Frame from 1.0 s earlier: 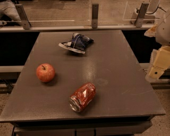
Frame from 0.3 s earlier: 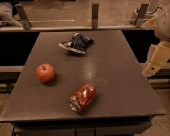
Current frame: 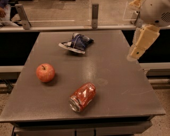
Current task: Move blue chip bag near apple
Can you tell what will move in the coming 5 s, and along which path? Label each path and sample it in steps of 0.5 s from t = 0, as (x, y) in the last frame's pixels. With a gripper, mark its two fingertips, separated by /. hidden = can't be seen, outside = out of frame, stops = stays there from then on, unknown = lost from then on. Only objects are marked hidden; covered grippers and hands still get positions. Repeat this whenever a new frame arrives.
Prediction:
blue chip bag: (77, 44) (77, 44) (77, 44) (77, 44) (77, 44) (77, 44) (77, 44) (77, 44) (77, 44) (76, 44) (74, 45)
robot gripper: (130, 59)/(128, 7) (125, 60)/(122, 10) (114, 58)/(111, 14) (101, 56)/(98, 17) (88, 55)/(83, 21) (85, 57)/(81, 25) (85, 57)/(81, 27) (82, 58)/(79, 28) (82, 61)/(80, 32) (80, 58)/(79, 35) (78, 52)/(78, 39)

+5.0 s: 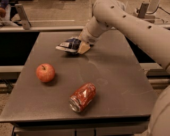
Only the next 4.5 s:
blue chip bag: (74, 45) (73, 45) (69, 44) (65, 44) (61, 48) (59, 52) (59, 53) (60, 54) stops
robot gripper: (78, 52)/(78, 39) (77, 49)/(76, 38) (74, 42)/(74, 34) (71, 42)/(70, 34) (66, 46)/(64, 38) (65, 49)/(62, 41) (65, 51)/(62, 43) (67, 57)/(61, 38) (71, 64)/(60, 27) (79, 63)/(67, 26)

